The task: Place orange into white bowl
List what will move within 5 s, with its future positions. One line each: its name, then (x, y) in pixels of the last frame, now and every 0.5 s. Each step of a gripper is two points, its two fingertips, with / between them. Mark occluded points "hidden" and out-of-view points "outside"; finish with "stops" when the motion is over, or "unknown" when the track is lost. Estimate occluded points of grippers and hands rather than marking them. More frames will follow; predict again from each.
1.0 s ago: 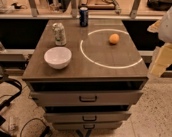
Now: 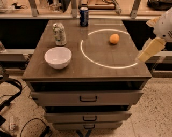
orange: (114, 39) (114, 39) (114, 39) (114, 39) (114, 39) (114, 39) (114, 39) (114, 39) (115, 38) (114, 37) (113, 34)
robot gripper with yellow fingers: (137, 62)/(146, 23) (133, 56)/(148, 22) (130, 51)/(149, 21) (122, 46)/(142, 21) (115, 41)/(136, 20) (112, 43)/(132, 26) (108, 45)/(127, 29) (106, 43)/(119, 32) (106, 41)/(112, 35) (106, 40)/(112, 34) (105, 37)/(111, 31)

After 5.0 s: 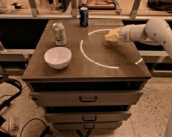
orange: (113, 34) (114, 25) (110, 22) (98, 26) (85, 28) (79, 30) (73, 32) (60, 41) (51, 55) (52, 58) (54, 56)
white bowl: (58, 58) (58, 58) (58, 58) (58, 58) (58, 58) (58, 58) (58, 58) (58, 58) (58, 58) (54, 52) (56, 51)
robot gripper with yellow fingers: (105, 37)/(111, 31) (106, 28)/(112, 22) (101, 25)/(108, 19) (89, 29)/(96, 22) (75, 32)/(82, 24) (69, 35)/(76, 25) (63, 37)/(70, 27) (50, 46)/(57, 36) (41, 61)/(47, 50) (43, 63)/(50, 52) (45, 61)/(52, 50)

